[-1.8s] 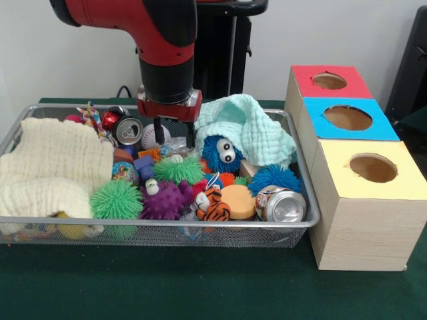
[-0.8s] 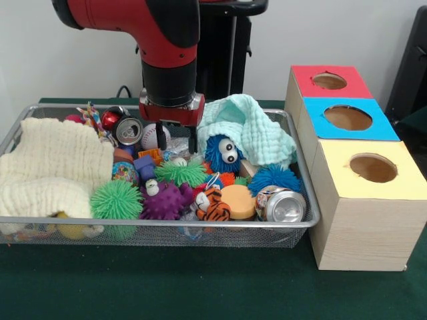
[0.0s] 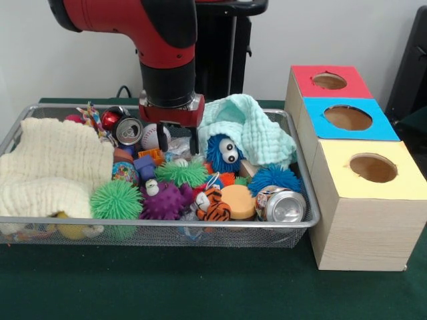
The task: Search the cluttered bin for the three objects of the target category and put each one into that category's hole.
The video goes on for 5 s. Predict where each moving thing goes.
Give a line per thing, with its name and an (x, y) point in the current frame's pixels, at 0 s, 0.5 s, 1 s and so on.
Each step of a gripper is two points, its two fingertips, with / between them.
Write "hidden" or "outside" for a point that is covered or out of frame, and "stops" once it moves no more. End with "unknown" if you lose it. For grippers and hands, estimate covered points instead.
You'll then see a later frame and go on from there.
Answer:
crushed clear plastic bottle: (180, 149) (185, 149) (187, 149) (189, 150) (195, 149) (197, 146) (196, 144) (195, 142) (193, 140) (189, 139) (186, 138)
gripper: (186, 153)/(163, 151) (195, 156)/(172, 154) (196, 156)/(173, 154) (197, 156)/(173, 155) (202, 158)/(179, 157) (214, 161)/(190, 160) (217, 162)/(193, 162) (217, 160)/(194, 160) (216, 156)/(192, 155) (212, 149)/(188, 148) (208, 148)/(184, 147)

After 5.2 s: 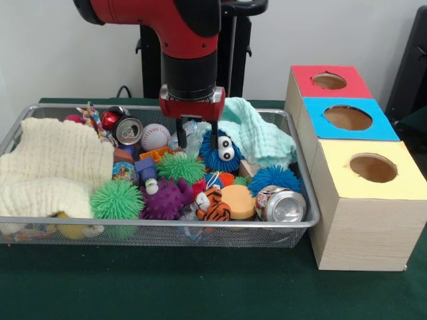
crushed clear plastic bottle: (185, 138) (185, 138) (182, 137) (178, 135) (176, 134) (177, 135) (178, 134) (178, 132) (180, 130) stops
gripper: (207, 148)/(183, 147) (204, 149)/(181, 147) (195, 148)/(173, 146) (184, 145)/(162, 142) (179, 144)/(158, 140) (182, 144)/(160, 141) (184, 143)/(162, 140) (181, 139)/(159, 136) (178, 130)/(156, 127) (178, 130)/(155, 126) (178, 126)/(156, 123)

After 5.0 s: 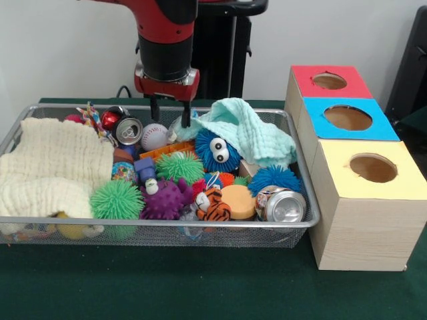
crushed clear plastic bottle: (181, 128) (183, 133) (183, 133) (183, 133) (183, 133) (183, 133) (181, 135) (179, 136) stops
gripper: (178, 123)/(156, 119) (176, 111)/(153, 107) (175, 110)/(152, 106) (176, 111)/(153, 107) (180, 115)/(157, 111) (183, 118)/(161, 114) (184, 123)/(163, 120) (185, 125)/(164, 122) (185, 125)/(164, 122) (185, 126)/(164, 123) (186, 130)/(164, 127)

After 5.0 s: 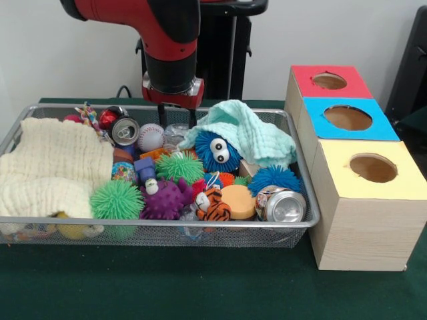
crushed clear plastic bottle: (176, 136) (175, 136) (175, 137) (174, 137) (173, 137) (171, 138) (169, 140) (168, 141) stops
white baseball: (151, 137) (151, 138) (150, 139) (150, 139) (147, 139) (145, 140) (144, 140) (143, 141) stops
gripper: (185, 128)/(164, 125) (185, 132)/(163, 129) (184, 135)/(163, 132) (184, 136)/(162, 133) (183, 136)/(161, 134) (180, 138)/(158, 136) (179, 139)/(157, 138) (178, 141)/(156, 140) (177, 141)/(155, 141) stops

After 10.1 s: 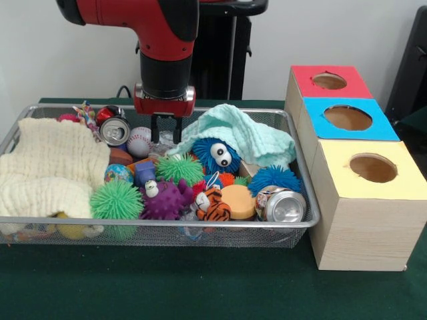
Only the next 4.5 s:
gripper: (169, 143)/(156, 142) (169, 141)/(156, 141) (159, 119)/(159, 119) (158, 84)/(158, 84) (164, 74)/(164, 74) (163, 81)/(163, 81) (158, 84)/(158, 84) (161, 85)/(161, 85) (165, 81)/(165, 81) (167, 80)/(167, 80)

